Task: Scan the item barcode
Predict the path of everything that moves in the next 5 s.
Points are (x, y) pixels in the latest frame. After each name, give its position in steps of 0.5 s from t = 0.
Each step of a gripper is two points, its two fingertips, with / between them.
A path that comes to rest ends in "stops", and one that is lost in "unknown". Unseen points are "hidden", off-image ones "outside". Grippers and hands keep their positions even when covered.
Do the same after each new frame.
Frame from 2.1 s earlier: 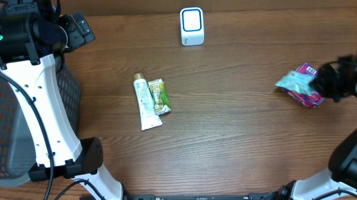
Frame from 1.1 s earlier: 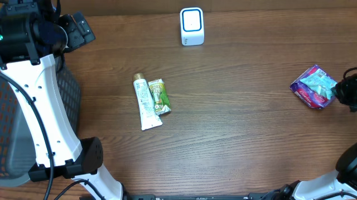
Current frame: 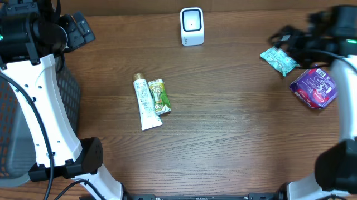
green and yellow pouch: (160, 97) (160, 96) (163, 94) (166, 91) (163, 100) (169, 98) (169, 98) (169, 98) (168, 98) (167, 98) (179, 71)
robot's right gripper: (260, 43)/(280, 55) (169, 78)/(188, 75) (155, 102)/(171, 92) (167, 97)/(174, 93) (166, 101)/(166, 100) (173, 96)/(183, 96) (168, 86)/(184, 75) (164, 99)/(175, 86) (163, 94)/(167, 91) (166, 93)/(166, 92) (175, 72)/(175, 72)

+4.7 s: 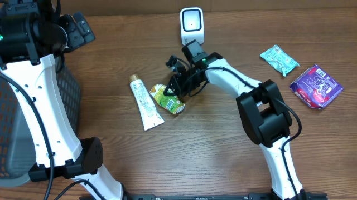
green and yellow pouch: (167, 99) (184, 57) (198, 24) (202, 17) (206, 6) (203, 5) (191, 9) (188, 12) (186, 14) (184, 28) (198, 71)
robot's right gripper: (166, 93)/(167, 93) (184, 56)/(184, 56) (203, 17)/(203, 17) (204, 19)/(204, 19) outside outside (187, 13)/(187, 13) (186, 16)/(186, 16) (183, 17)/(183, 17) (182, 32)/(182, 32) (192, 67)/(192, 67)

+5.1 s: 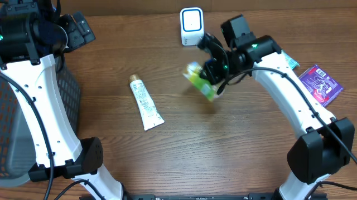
green and yellow pouch: (202, 81) (253, 68) (273, 79) (277, 79) stops
white tube with gold cap: (146, 103) (146, 103) (146, 103) (146, 103) (146, 103) (146, 103) (145, 103) (143, 104) (141, 105) (145, 103) (179, 88)
robot's right gripper: (204, 76)/(204, 76) (254, 62)/(254, 62) (276, 74)/(282, 75) (264, 56)/(289, 64) (207, 56)/(226, 55) (150, 99)/(166, 90) (137, 114)/(153, 101) (143, 109)/(151, 103) (142, 110)/(151, 106) (145, 109)/(146, 109) (186, 89)/(186, 89)

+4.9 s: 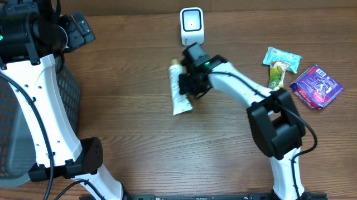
white tube with gold cap: (179, 88) (177, 88) (171, 90) (170, 93) (180, 74) (191, 56) (196, 43) (197, 33) (198, 23) (200, 19) (202, 19)
robot's right gripper: (183, 92)/(183, 92) (178, 93)/(181, 93) (169, 99)/(173, 98) (169, 100)/(170, 100) (185, 64)/(185, 64) (188, 63)/(188, 63) (209, 40)/(210, 40) (213, 3)/(214, 2) (206, 26)/(206, 26) (212, 24)/(212, 23) (214, 25)/(214, 24)

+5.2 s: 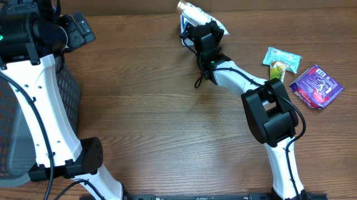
teal wipes packet: (282, 59) (282, 59) (282, 59) (288, 57) (294, 55) hidden (295, 55) stops
purple square pack: (316, 87) (316, 87) (316, 87) (322, 86) (327, 86) stops
green and yellow pouch: (277, 79) (277, 79) hidden hidden (297, 83) stops
white tube with gold cap: (203, 19) (205, 37) (210, 51) (242, 67) (274, 82) (281, 85) stops
robot's right gripper: (215, 25)/(215, 25) (214, 42)/(215, 41) (213, 64)/(214, 63) (257, 85)/(259, 85) (274, 96)/(287, 97) (262, 69)/(290, 72) (276, 68)/(312, 67) (280, 90)/(317, 88) (291, 73)/(332, 72) (282, 101)/(317, 101) (268, 111)/(299, 109)

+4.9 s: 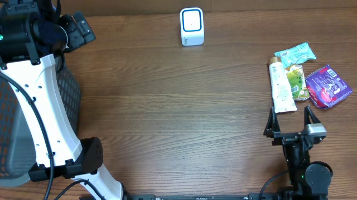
robot's left gripper: (53, 51)/(85, 32) (53, 51)/(85, 32) (53, 51)/(85, 32) (53, 51)/(85, 32) (66, 62)/(100, 46) (70, 52)/(105, 39) (97, 85)/(131, 87) (97, 108)/(130, 108) (99, 118)/(129, 117) stops
robot's right gripper: (272, 109)/(304, 107) (266, 113)/(296, 111) stops

